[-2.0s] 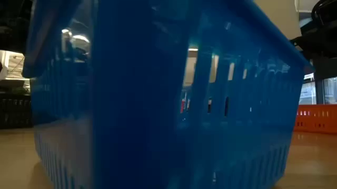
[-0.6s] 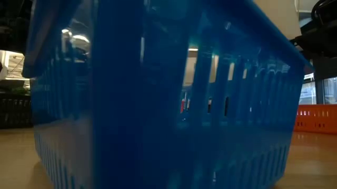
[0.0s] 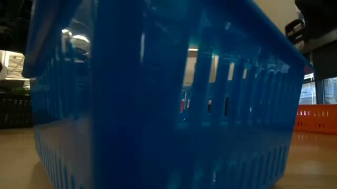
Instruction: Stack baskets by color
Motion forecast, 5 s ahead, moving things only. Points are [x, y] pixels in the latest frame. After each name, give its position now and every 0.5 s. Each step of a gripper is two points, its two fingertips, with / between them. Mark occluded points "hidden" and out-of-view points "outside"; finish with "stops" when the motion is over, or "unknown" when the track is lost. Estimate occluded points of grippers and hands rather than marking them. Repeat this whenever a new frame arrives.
right gripper: [286, 33]/[292, 43] [272, 15]/[283, 29] [268, 21]/[279, 31] [262, 22]/[273, 29] outside outside outside outside outside outside outside

